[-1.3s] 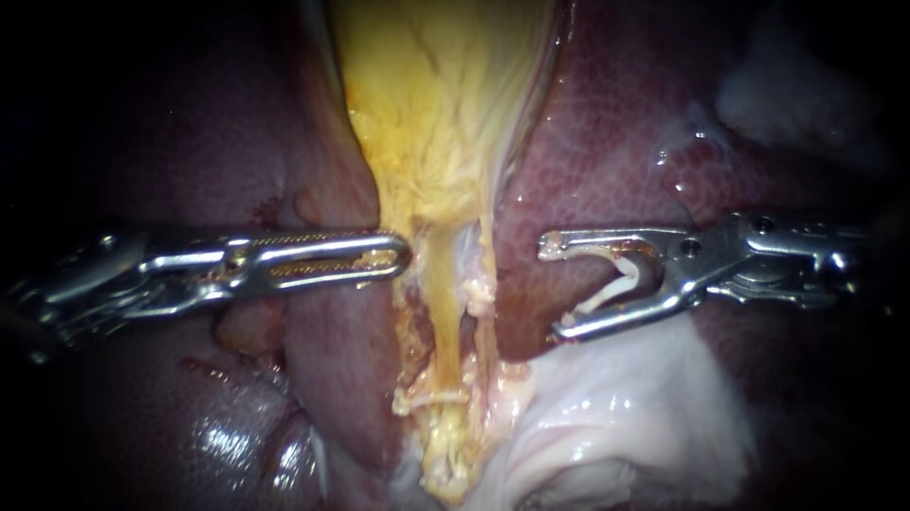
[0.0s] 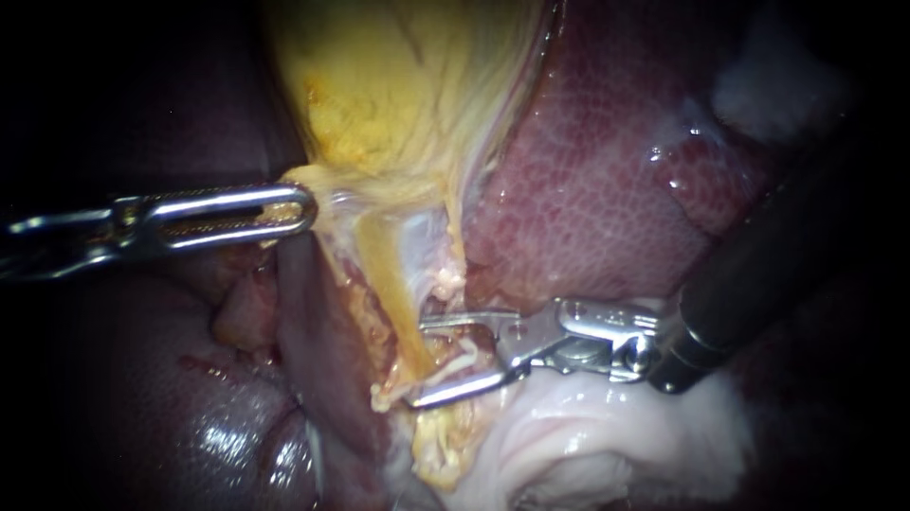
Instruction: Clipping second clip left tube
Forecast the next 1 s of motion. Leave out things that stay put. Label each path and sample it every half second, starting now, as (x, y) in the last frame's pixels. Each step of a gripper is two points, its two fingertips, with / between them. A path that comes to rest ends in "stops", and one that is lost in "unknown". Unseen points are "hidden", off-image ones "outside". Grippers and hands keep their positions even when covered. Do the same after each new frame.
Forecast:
white surgical clip: (446, 359) (411, 401) (400, 407)
right gripper: (415, 324)/(408, 405) (363, 370)/(382, 447) (355, 401)/(362, 429)

